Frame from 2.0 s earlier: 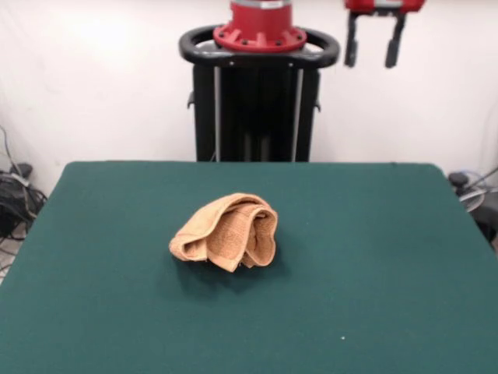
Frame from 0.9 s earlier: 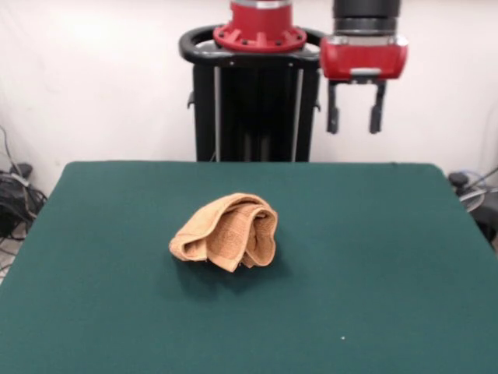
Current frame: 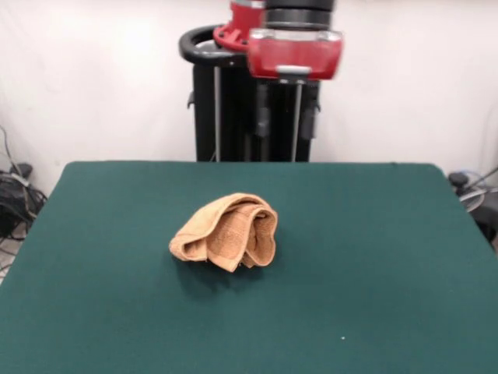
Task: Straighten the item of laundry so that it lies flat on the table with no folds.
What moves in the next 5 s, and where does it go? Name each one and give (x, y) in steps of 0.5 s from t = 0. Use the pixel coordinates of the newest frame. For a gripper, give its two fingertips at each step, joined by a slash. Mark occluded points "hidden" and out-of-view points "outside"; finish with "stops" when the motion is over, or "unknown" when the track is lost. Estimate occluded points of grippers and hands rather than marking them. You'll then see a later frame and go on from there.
orange towel: (228, 232) (228, 232) (228, 232) (228, 232) (228, 232) (228, 232) (228, 232) (234, 227) (241, 222) (243, 220) (235, 221)
gripper: (328, 136)/(296, 135) (240, 140)/(210, 138) (190, 141)/(162, 138) (229, 137)/(200, 136) (304, 174)/(271, 176) (276, 208)/(246, 207) (230, 215)/(203, 211) (241, 225)/(216, 221) (254, 215)/(231, 211) (252, 214)/(247, 213) (254, 190)/(254, 190)

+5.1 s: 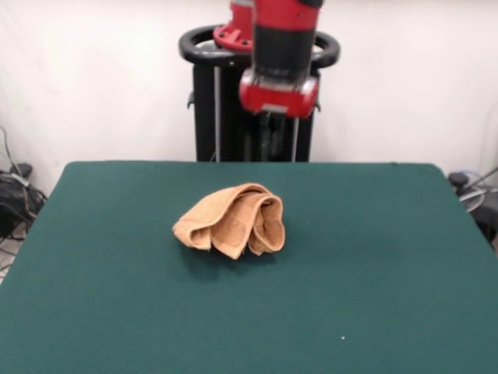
orange towel: (233, 221) (232, 223) (232, 223) (232, 223) (232, 224) (227, 228) (250, 207) (298, 154) (260, 142) (177, 123) (128, 125)
gripper: (277, 145)/(277, 145) (259, 135)/(259, 135) (188, 173)/(182, 171) (241, 190)/(218, 185) (252, 208)/(230, 204) (244, 217)/(237, 215) (263, 173)/(263, 173) (310, 105)/(309, 105) (236, 90)/(236, 90) (155, 55)/(155, 55) (121, 70)/(121, 70)

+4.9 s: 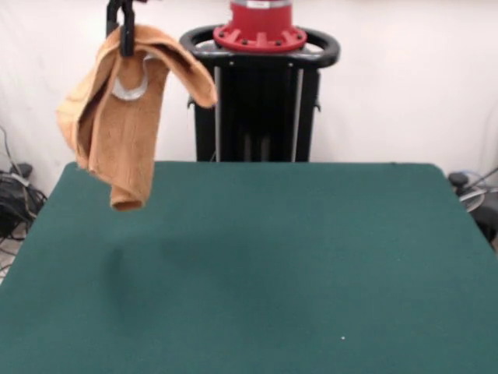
orange towel: (128, 111) (132, 162) (140, 177) (141, 179) (154, 209) (197, 249) (245, 259) (254, 258) (244, 280) stops
gripper: (124, 51)/(124, 51) (128, 112)/(128, 112) (149, 118)/(149, 118) (147, 99)/(147, 99) (158, 117)/(158, 117) (208, 163)/(207, 163) (272, 180)/(272, 180) (286, 178)/(274, 180) (274, 140)/(245, 144) (281, 123)/(251, 125) (299, 148)/(270, 146)

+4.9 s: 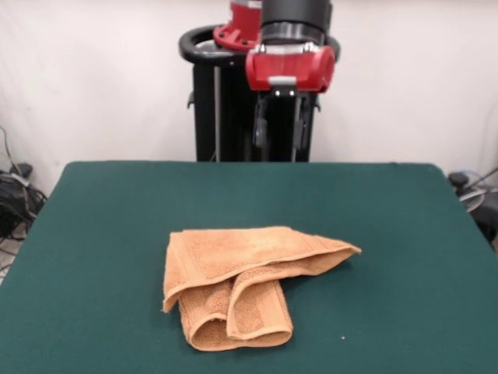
gripper: (298, 143)/(270, 142) (275, 178)/(249, 172) (260, 206)/(236, 196) (238, 235)/(217, 223) (197, 252)/(181, 238) (201, 253)/(185, 241) (231, 244)/(212, 232) (251, 250)/(230, 238) (243, 262)/(224, 249) (243, 270)/(224, 258) (246, 273)/(226, 261)

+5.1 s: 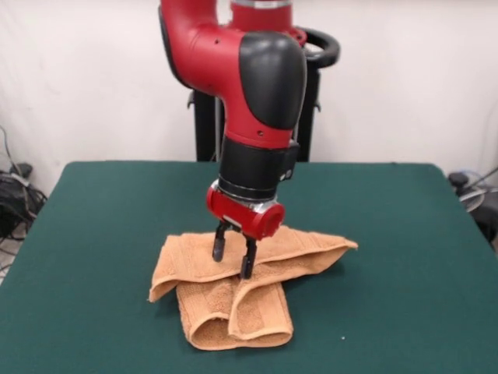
orange towel: (240, 279) (241, 279) (240, 279) (240, 277) (241, 275) (243, 273) (246, 263) (247, 263) (247, 263) (243, 261) (236, 257)
gripper: (246, 273)/(226, 261) (255, 274)/(235, 261) (254, 275)/(234, 261) (249, 262)/(230, 249) (254, 258)/(235, 245) (256, 255)/(237, 242) (259, 231)/(241, 217) (265, 211)/(248, 198) (265, 211)/(248, 198) (248, 214)/(232, 200) (215, 218)/(201, 203)

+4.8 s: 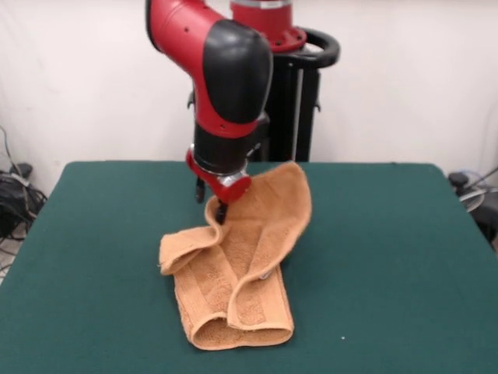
gripper: (218, 218)/(204, 204) (217, 218)/(202, 203) (233, 210)/(217, 196) (264, 188)/(248, 175) (258, 189)/(244, 175) (244, 207)/(232, 192) (257, 200)/(246, 185) (264, 188)/(254, 173) (260, 186)/(250, 171) (251, 188)/(240, 172) (230, 192)/(220, 176)

